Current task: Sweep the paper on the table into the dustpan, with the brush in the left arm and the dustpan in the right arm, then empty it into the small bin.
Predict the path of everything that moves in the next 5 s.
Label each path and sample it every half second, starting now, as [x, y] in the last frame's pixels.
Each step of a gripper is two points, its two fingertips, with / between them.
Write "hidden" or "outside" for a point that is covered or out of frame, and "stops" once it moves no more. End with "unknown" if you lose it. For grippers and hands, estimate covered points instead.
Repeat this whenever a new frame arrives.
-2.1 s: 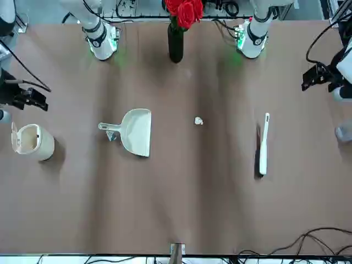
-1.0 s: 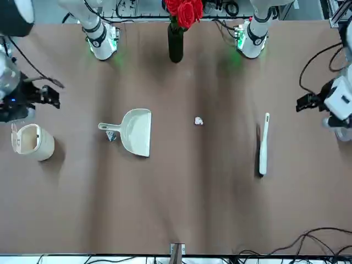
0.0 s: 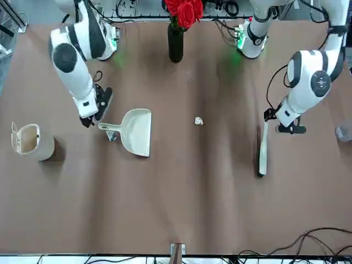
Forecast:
pale green dustpan: [132, 131] [132, 131] [132, 131] [132, 131] [132, 131] [132, 131] [133, 131] [139, 130] [148, 129] [155, 129] [161, 128]
hand brush with black bristles: [263, 147] [263, 147] [263, 147] [263, 147] [264, 144] [264, 141] [246, 123] [228, 110] [213, 101] [210, 99] [204, 98]
left gripper: [87, 127]/[97, 114] [96, 131]/[99, 119] [103, 134]/[105, 122] [108, 137]/[109, 124] [108, 135]/[110, 125] [109, 133]/[110, 126] [110, 132]/[111, 126] [117, 130]/[118, 123] [128, 127]/[129, 120] [138, 127]/[139, 120] [145, 126]/[146, 120]
right gripper: [265, 120]/[269, 114] [260, 122]/[268, 120] [261, 123]/[269, 122] [262, 123]/[269, 122] [262, 119]/[268, 119] [263, 115]/[267, 115] [243, 96]/[247, 96] [223, 85]/[228, 85] [208, 78]/[212, 78] [203, 78]/[208, 77] [197, 78]/[201, 77]

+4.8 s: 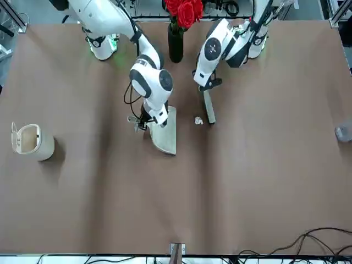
pale green dustpan: [159, 129] [165, 126] [168, 123] [169, 122] [169, 122] [170, 124] [171, 125] [171, 127] [169, 130] [169, 130] [165, 131]
hand brush with black bristles: [207, 98] [199, 98] [196, 101] [191, 102] [184, 103] [180, 106] [179, 107] [181, 105] [184, 100] [188, 95] [201, 96]
crumpled white paper: [199, 121] [197, 121] [194, 122] [189, 122] [183, 124] [179, 126] [177, 127] [178, 128] [179, 131] [175, 132] [169, 134]
left gripper: [142, 127]/[143, 120] [149, 125]/[150, 119] [152, 124]/[153, 118] [154, 123]/[155, 117] [154, 123]/[154, 118] [154, 125]/[154, 119] [155, 127]/[156, 121] [154, 130]/[155, 123] [151, 134]/[152, 128] [150, 138]/[150, 132] [145, 139]/[145, 132]
right gripper: [200, 78]/[205, 77] [191, 78]/[196, 77] [189, 81]/[193, 80] [184, 82]/[189, 81] [178, 82]/[182, 82] [175, 85]/[179, 84] [175, 85]/[179, 84] [177, 81]/[181, 81] [179, 75]/[183, 75] [183, 70]/[187, 69] [197, 69]/[202, 69]

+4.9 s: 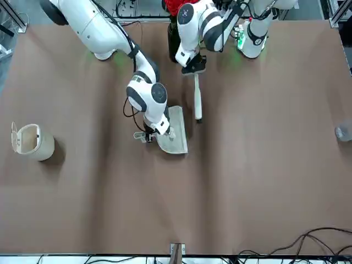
pale green dustpan: [167, 131] [155, 133] [130, 142] [97, 151] [64, 160] [44, 161] [38, 152] [39, 143] [42, 140] [40, 139] [37, 136]
hand brush with black bristles: [197, 94] [215, 106] [242, 127] [252, 131] [262, 135] [263, 135] [264, 137] stops
crumpled white paper: [171, 133] [158, 135] [131, 144] [98, 151] [65, 158] [47, 159] [42, 146] [44, 135] [46, 132] [43, 128] hidden
left gripper: [149, 139]/[149, 133] [131, 137]/[132, 129] [98, 137]/[101, 131] [82, 130]/[83, 123] [66, 122]/[64, 116] [60, 125]/[60, 119] [60, 119]/[61, 115] [61, 115]/[63, 111] [62, 115]/[64, 111] [59, 116]/[61, 112] [54, 112]/[56, 108]
right gripper: [194, 67]/[198, 67] [212, 78]/[216, 78] [238, 98]/[243, 98] [250, 102]/[255, 103] [262, 106]/[267, 107] [262, 108]/[267, 109] [261, 111]/[266, 111] [261, 113]/[266, 113] stops

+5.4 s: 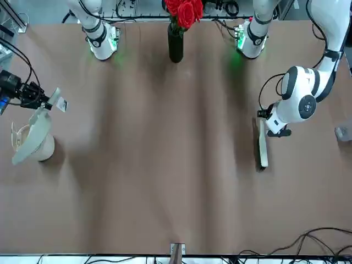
pale green dustpan: [34, 134] [31, 139] [26, 141] [23, 142] [20, 141] [17, 140] [16, 138] [20, 138] [26, 142] [49, 146] [73, 151]
left gripper: [50, 109]/[52, 105] [43, 116]/[45, 111] [35, 118]/[37, 113] [29, 119]/[30, 114] [24, 118]/[25, 113] [19, 117]/[21, 112] [17, 116]/[19, 110] [23, 115]/[25, 110] [35, 115]/[36, 110] [62, 116]/[63, 111] [85, 118]/[85, 112]
right gripper: [257, 115]/[267, 114] [260, 120]/[266, 116] [271, 119]/[273, 112] [278, 114]/[279, 106] [281, 105]/[282, 96] [284, 96]/[285, 85] [285, 90]/[285, 77] [284, 89]/[285, 75] [288, 90]/[288, 76] [289, 92]/[289, 78] [289, 93]/[289, 81]

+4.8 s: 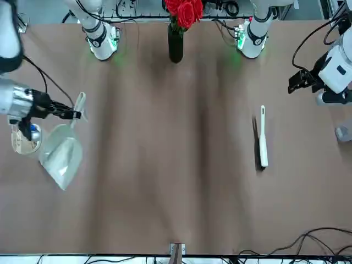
pale green dustpan: [63, 151] [88, 152] [111, 153] [123, 145] [131, 139] [133, 138] [129, 139] [124, 140] stops
left gripper: [80, 118]/[80, 113] [94, 118]/[92, 112] [98, 120]/[101, 114] [101, 125]/[104, 119] [104, 136]/[106, 128] [109, 136]/[111, 129] [107, 140]/[108, 132] [102, 141]/[103, 134] [102, 145]/[105, 130] [90, 144]/[96, 128] [73, 129]/[81, 115]
right gripper: [289, 93]/[289, 80] [288, 94]/[288, 81] [288, 95]/[288, 82] [289, 101]/[289, 86] [288, 101]/[288, 86] [289, 101]/[289, 87] stops

